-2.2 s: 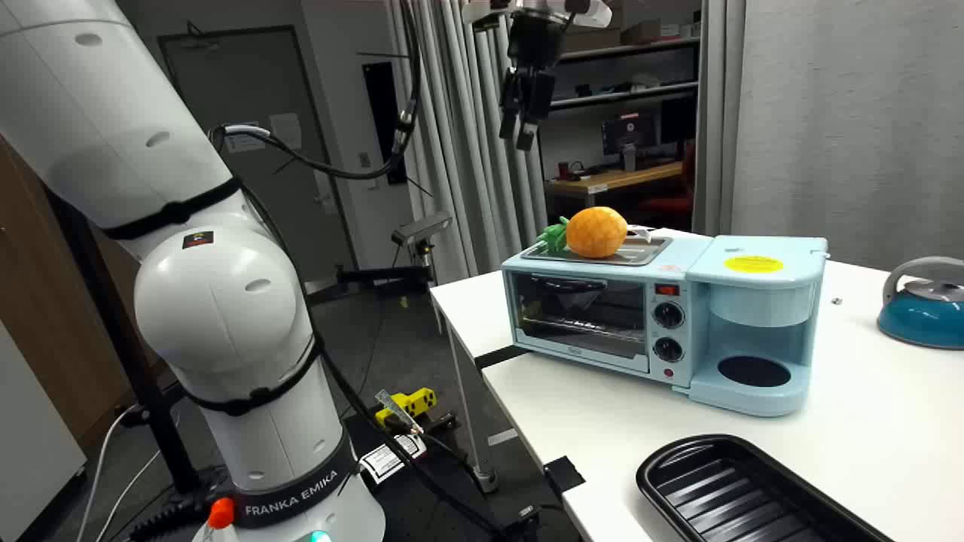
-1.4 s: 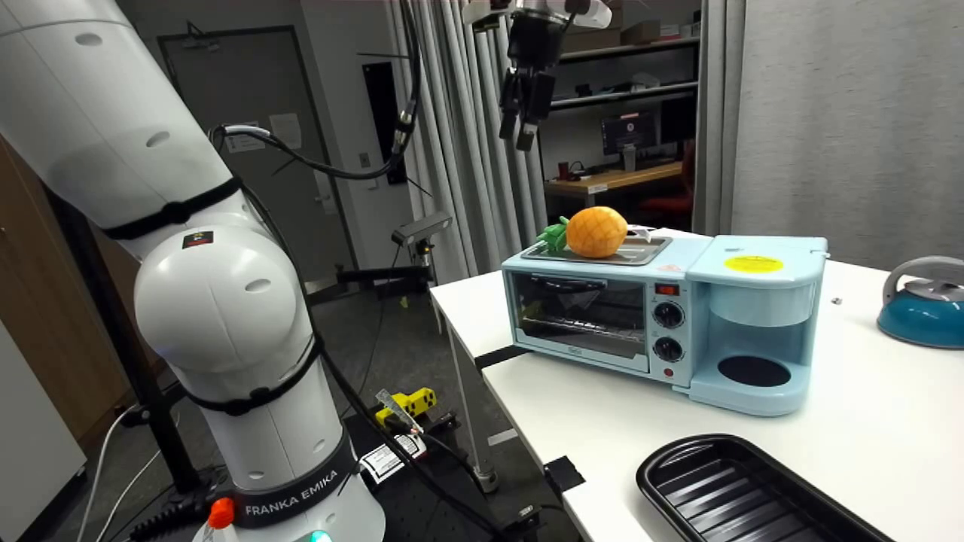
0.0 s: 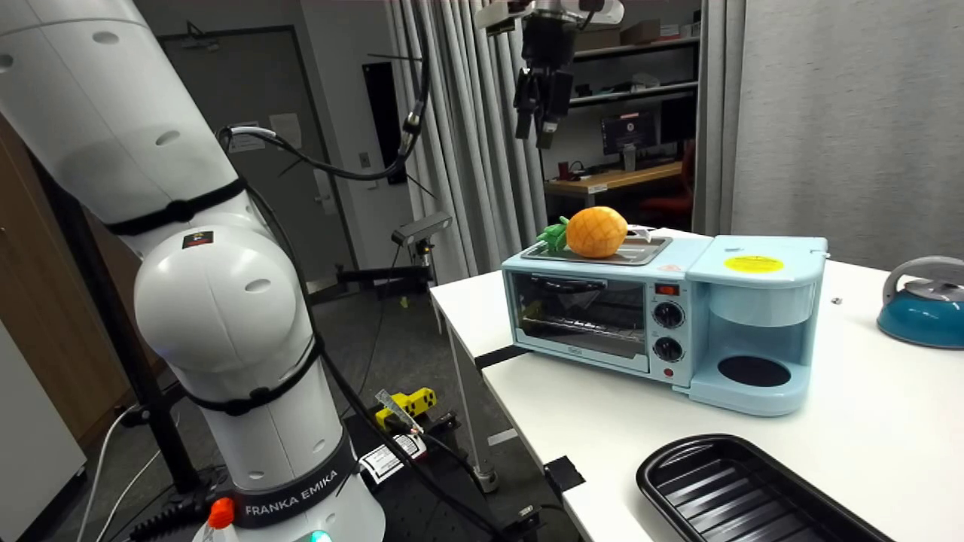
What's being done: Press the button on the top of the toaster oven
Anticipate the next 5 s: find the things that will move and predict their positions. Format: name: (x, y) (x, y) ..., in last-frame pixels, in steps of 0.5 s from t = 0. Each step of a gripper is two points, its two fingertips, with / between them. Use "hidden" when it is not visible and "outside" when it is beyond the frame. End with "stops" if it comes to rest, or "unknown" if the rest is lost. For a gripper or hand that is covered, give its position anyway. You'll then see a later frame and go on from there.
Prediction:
gripper: (544, 148)/(524, 139) (589, 137)/(564, 132) (634, 127)/(604, 126) (683, 113)/(648, 114) (690, 112)/(655, 113) (693, 120)/(658, 121) (757, 138)/(715, 141) (780, 179)/(734, 182) (781, 189)/(735, 193) (758, 208)/(716, 209) (728, 207)/(691, 203)

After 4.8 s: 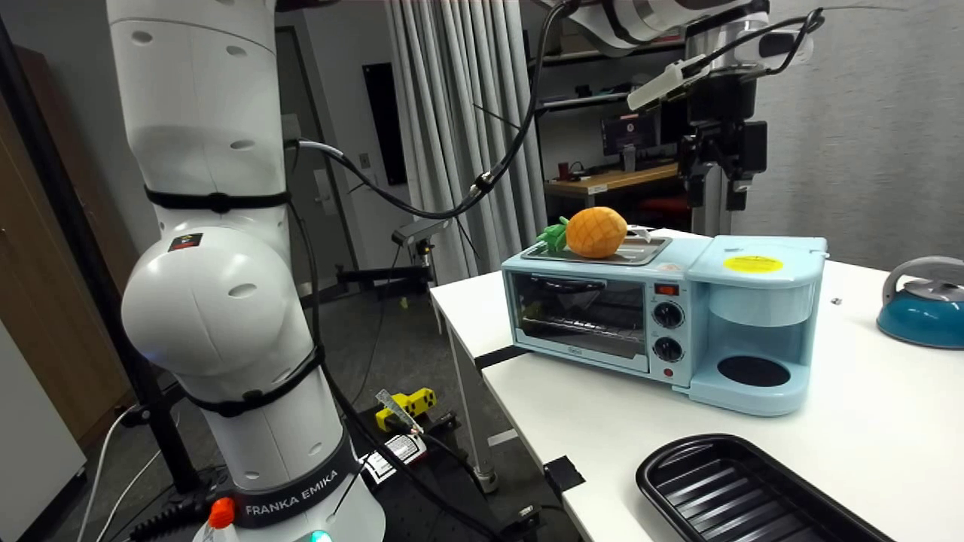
gripper: (737, 210)/(698, 208) (730, 204)/(693, 200) (736, 204)/(698, 199) (736, 208)/(700, 202) (734, 207)/(717, 205) (730, 219)/(730, 219) (738, 229)/(738, 229) (748, 237)/(747, 237) (745, 243)/(744, 243) stops

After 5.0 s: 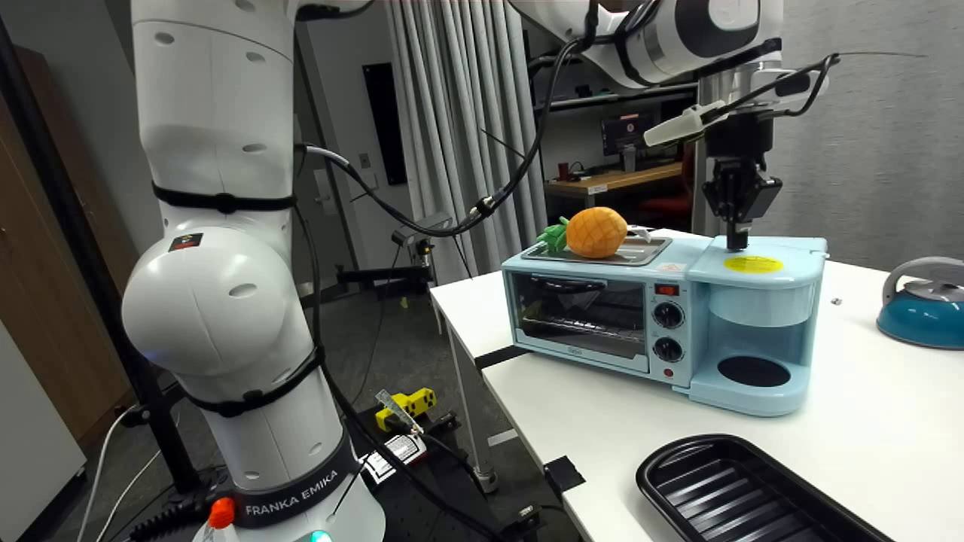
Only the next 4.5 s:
light blue coffee filter basket: (761, 298) (812, 307) stops
gripper: (739, 248)/(739, 248) (743, 250)/(743, 250) (750, 249)/(749, 249) (765, 235)/(765, 235) (787, 188)/(787, 188) (809, 172)/(785, 172) (826, 159)/(761, 159) stops

